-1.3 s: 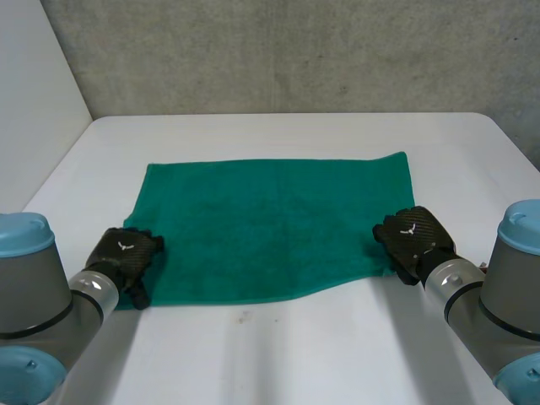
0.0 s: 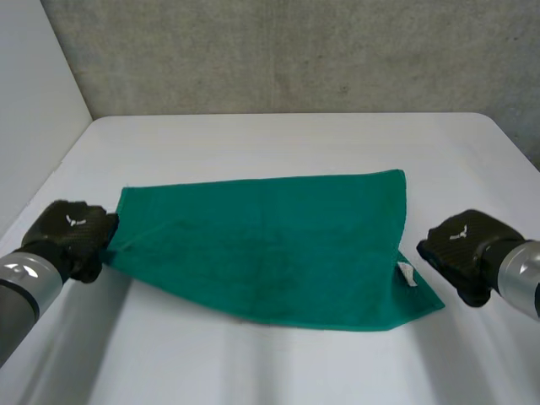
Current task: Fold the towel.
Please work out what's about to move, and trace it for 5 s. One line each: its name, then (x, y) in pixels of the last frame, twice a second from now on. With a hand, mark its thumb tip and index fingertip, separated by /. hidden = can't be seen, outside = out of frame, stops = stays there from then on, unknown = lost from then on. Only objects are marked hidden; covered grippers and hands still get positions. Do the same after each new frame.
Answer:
green towel: (270, 248) (266, 247) (265, 247) (265, 246) (265, 244) (269, 236) (287, 246) (296, 248) (298, 240) (296, 237) (295, 234)
left robot hand: (98, 267)/(112, 228) (99, 268)/(114, 229) (103, 271)/(117, 230) (105, 273)/(119, 232) (106, 273)/(121, 233) (104, 275)/(118, 235) (106, 284)/(122, 244) (137, 246)/(151, 211) (156, 220)/(167, 181) (156, 227)/(168, 172) (157, 233)/(169, 164)
right robot hand: (469, 299)/(423, 251) (422, 320)/(395, 270) (409, 321)/(387, 274) (408, 310)/(388, 265) (409, 296)/(390, 256) (438, 278)/(415, 242) (484, 280)/(455, 241) (455, 255)/(432, 224) (441, 241)/(425, 211) (447, 256)/(435, 223) (453, 270)/(446, 236)

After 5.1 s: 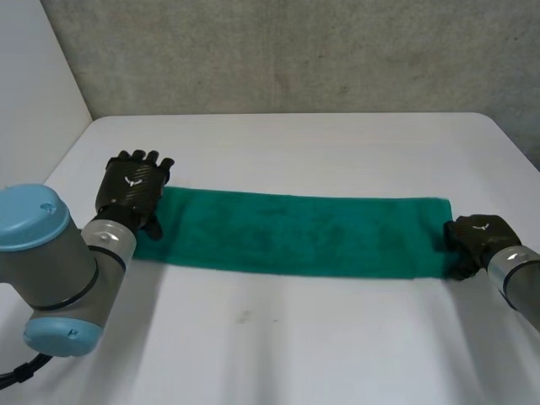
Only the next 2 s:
green towel: (294, 234) (293, 241) (291, 248) (279, 246) (263, 243)
left robot hand: (157, 235)/(169, 162) (177, 227)/(192, 151) (198, 218)/(216, 140) (190, 227)/(204, 147) (175, 239)/(184, 160)
right robot hand: (454, 273)/(448, 238) (390, 263)/(372, 219) (327, 252)/(297, 200) (287, 258)/(257, 213) (254, 268)/(225, 234)

